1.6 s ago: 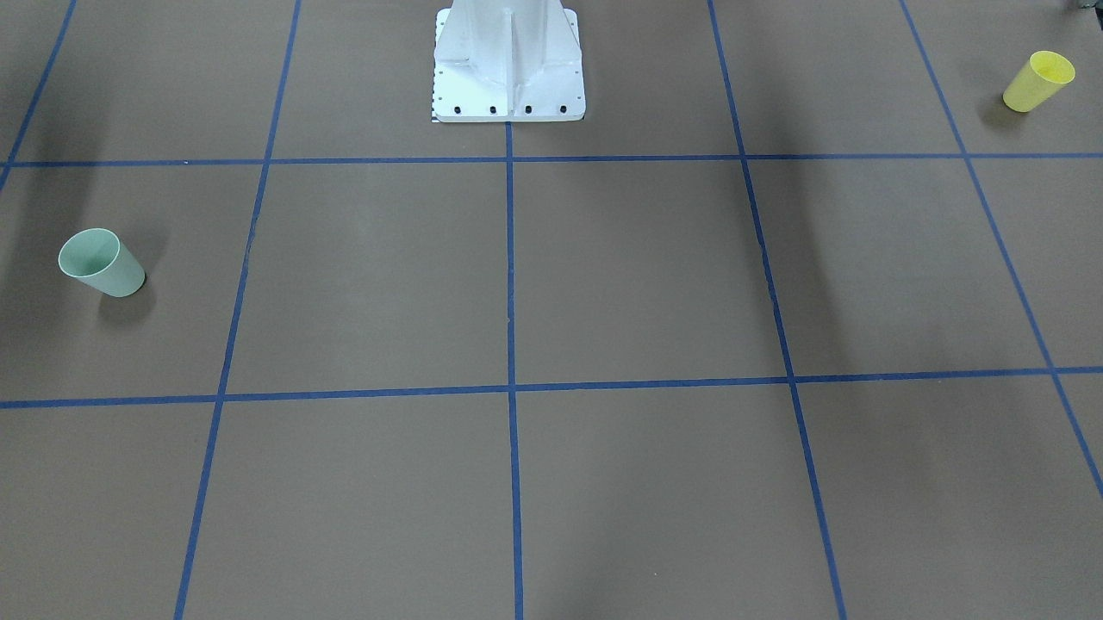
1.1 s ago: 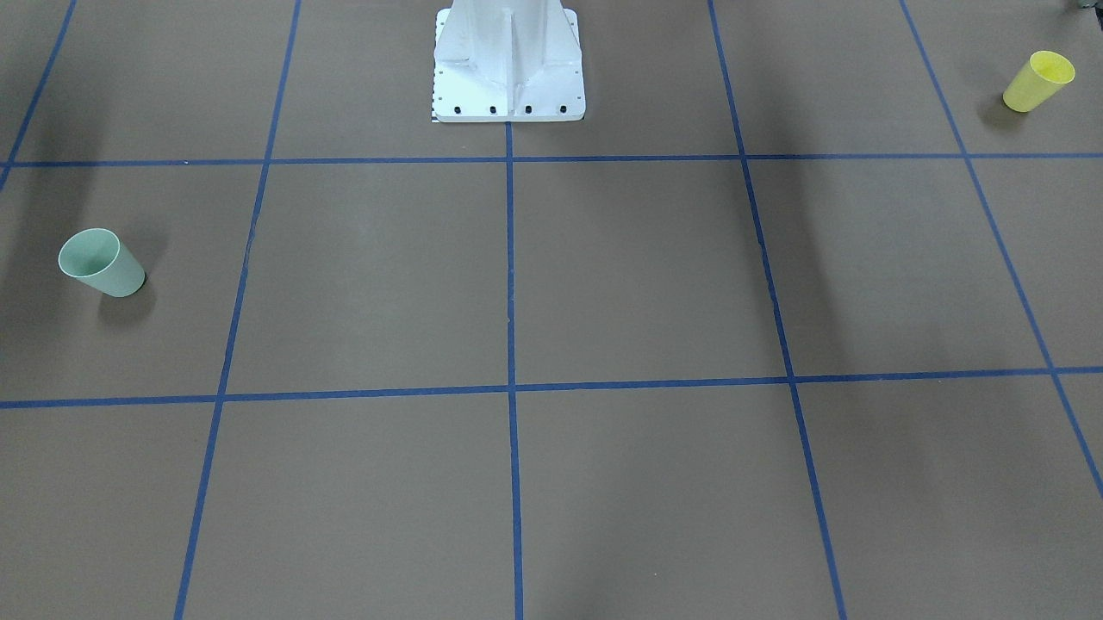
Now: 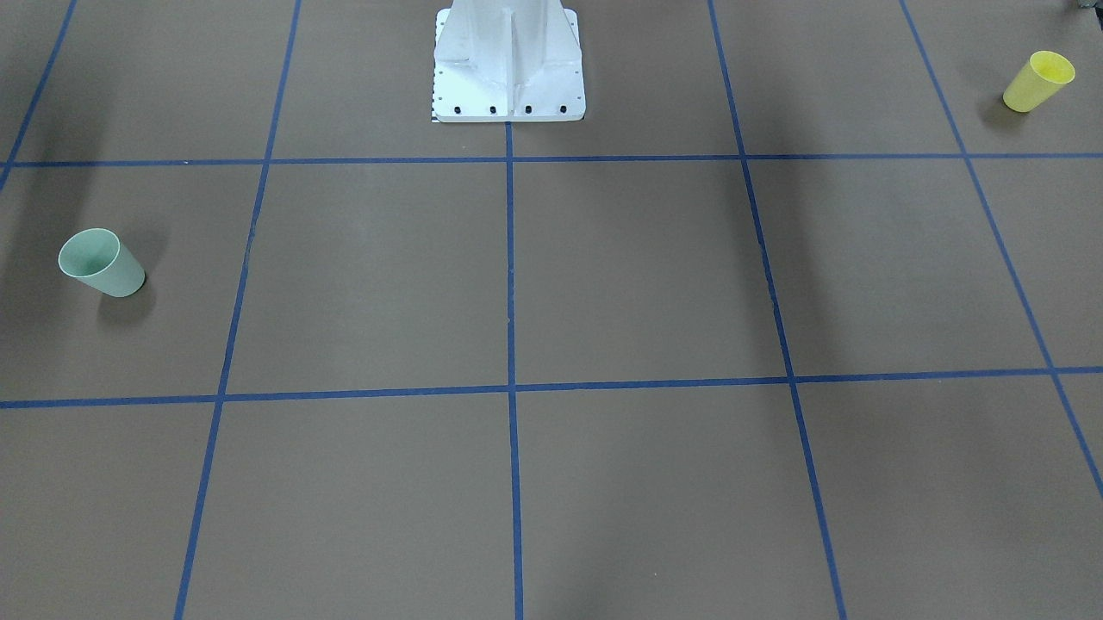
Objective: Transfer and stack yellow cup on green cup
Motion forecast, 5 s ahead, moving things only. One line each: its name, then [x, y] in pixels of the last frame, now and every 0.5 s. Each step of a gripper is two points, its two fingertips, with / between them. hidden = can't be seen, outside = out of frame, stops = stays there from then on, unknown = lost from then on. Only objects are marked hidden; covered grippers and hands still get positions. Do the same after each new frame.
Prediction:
robot's left gripper: outside outside outside outside outside outside outside outside outside [1089, 78]/outside [1048, 90]/[1092, 113]

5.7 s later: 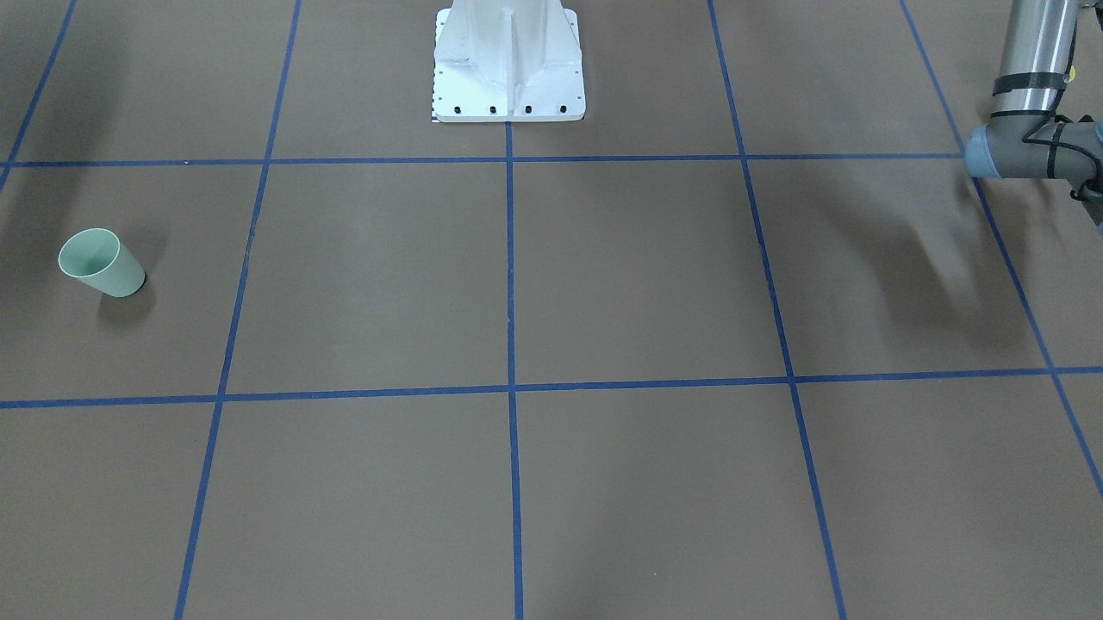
yellow cup: [1037, 81] [1037, 81] [1037, 81] hidden hidden hidden hidden hidden hidden [1075, 43] hidden
robot's left gripper: [1037, 101]/[1082, 118] [1033, 92]/[1078, 103] [1020, 87]/[1063, 94] [1015, 83]/[1057, 87] [1017, 73]/[1059, 76] [1017, 71]/[1057, 73] [1019, 71]/[1049, 73] [1020, 70]/[1049, 72] [1033, 52]/[1063, 57] [1065, 33]/[1096, 42] outside

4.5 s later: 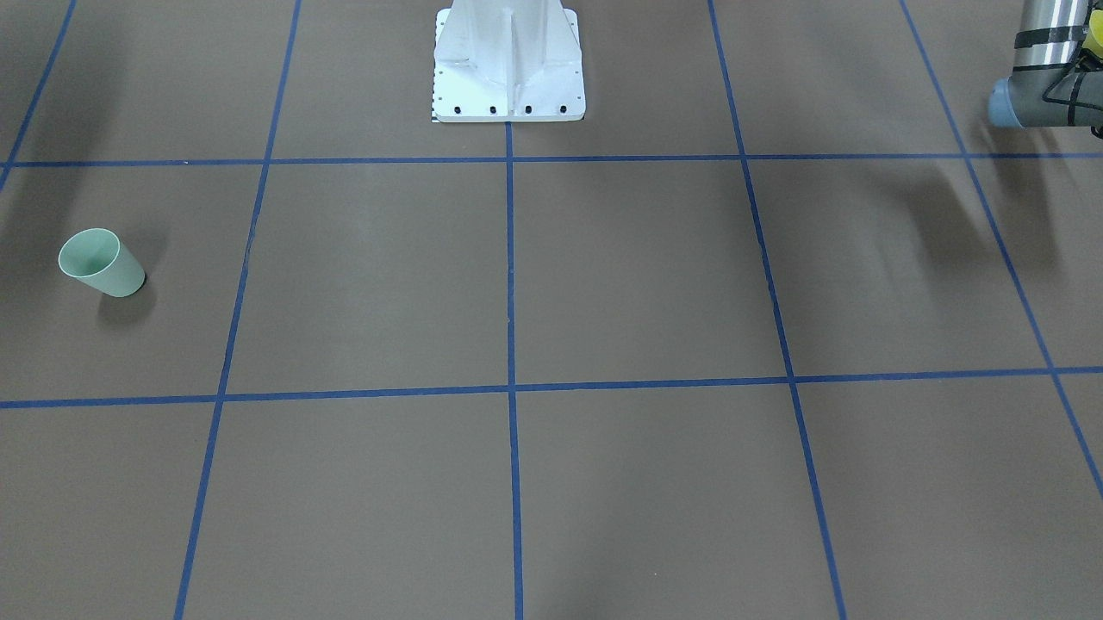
robot's left gripper: [1063, 33]/[1095, 42] outside outside outside outside outside outside outside outside outside outside

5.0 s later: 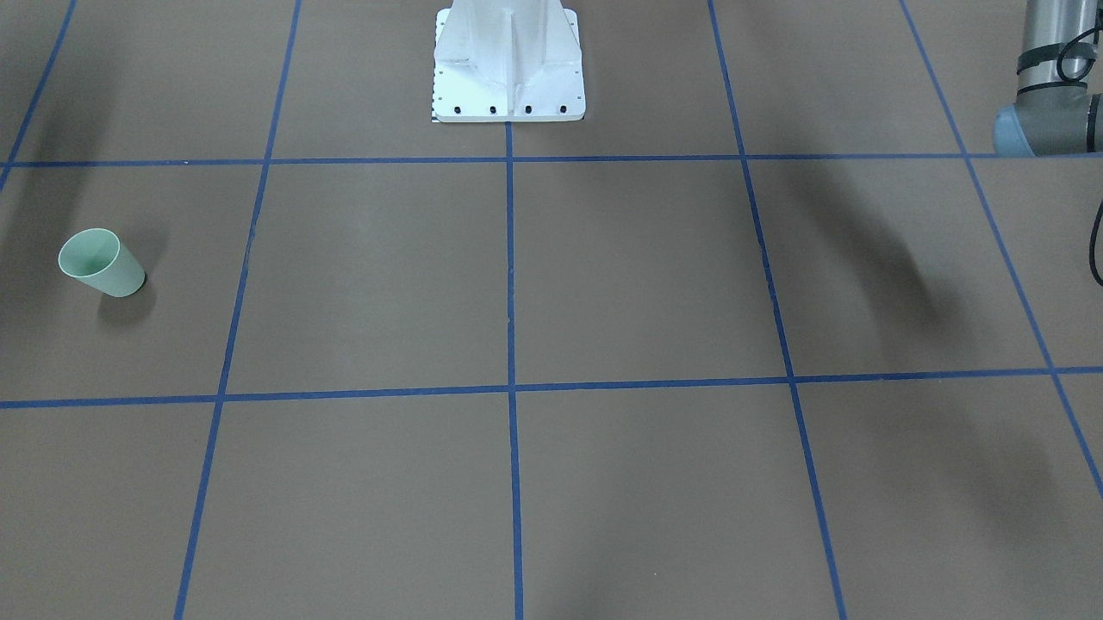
yellow cup: hidden [1086, 305] [1042, 277] [962, 241] [853, 224] [748, 208] [672, 200] [596, 193] [586, 190] [581, 186] [576, 183]
robot's left gripper: outside outside/[1099, 345] [1057, 315]/[999, 289] [974, 285]/[922, 247] [865, 266]/[827, 222] [729, 246]/[706, 201] [615, 227]/[603, 182] [582, 233]/[571, 186] [571, 231]/[561, 185] [569, 228]/[559, 182] [564, 221]/[555, 175]
robot's right gripper: outside outside outside outside outside outside [55, 218]/outside [253, 184]/[191, 214] [432, 158]/[366, 186] [514, 142]/[443, 166] [551, 153]/[478, 175]

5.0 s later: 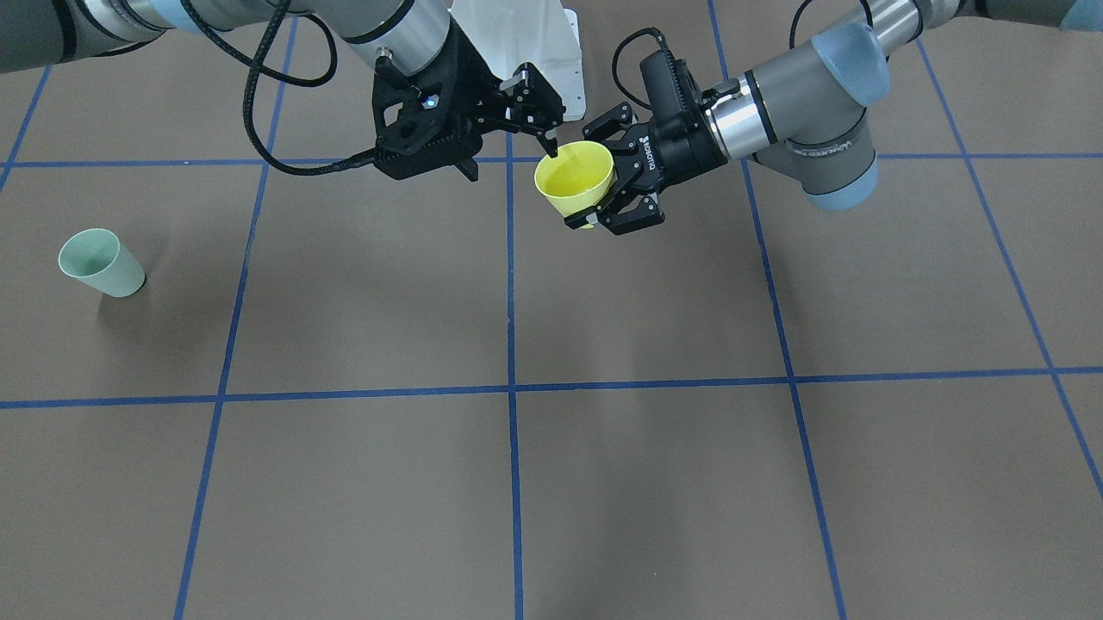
yellow cup: [576, 183] [576, 179] [576, 176] [576, 174] [578, 172] [580, 173] [580, 174] [577, 175] [572, 178] [537, 199] [445, 258]
robot's left gripper: [564, 221]/[555, 174] [562, 212]/[554, 166] [562, 211]/[554, 165] [563, 210]/[555, 164] [564, 210]/[556, 164] [565, 210]/[558, 165] [567, 211]/[559, 165] [564, 208]/[557, 162] [574, 214]/[563, 151] [577, 218]/[567, 155] [588, 227]/[575, 165]
robot's right gripper: [552, 153]/[479, 175] [561, 161]/[489, 180] [568, 165]/[498, 182] [568, 171]/[503, 186] [555, 179]/[525, 186] [559, 177]/[534, 183] [559, 178]/[537, 183] [548, 185]/[546, 186] [548, 182]/[545, 183] [514, 202]/[512, 202] [435, 253]/[433, 253]

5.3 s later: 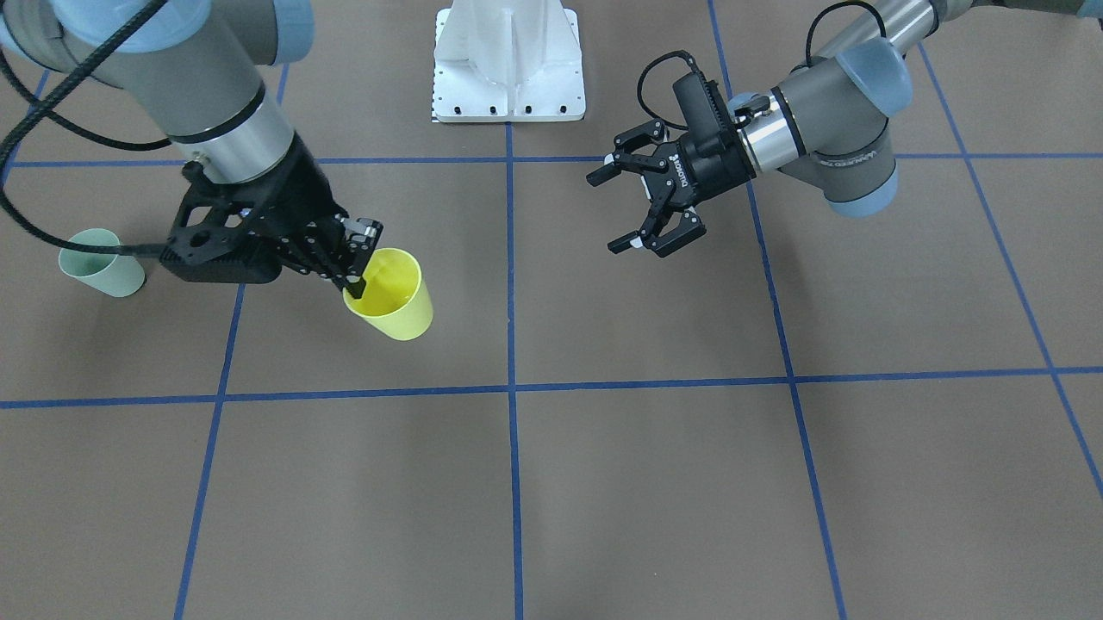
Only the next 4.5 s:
yellow cup: [389, 293] [286, 332] [220, 327] [157, 318] [94, 309] [65, 272] [39, 234] [41, 226] [52, 228] [62, 231]
robot's left gripper: [606, 245]/[587, 183] [709, 318]/[670, 258] [901, 386]/[833, 333] outside/[1032, 350] outside outside outside outside stops
robot's right gripper: [362, 291]/[360, 291] [252, 331]/[249, 331] [166, 343]/[163, 343] [110, 343]/[107, 343] [58, 310]/[55, 310] [20, 257]/[17, 257] [1, 227]/outside [23, 216]/[21, 216] [39, 220]/[37, 220] [33, 228]/[31, 228]

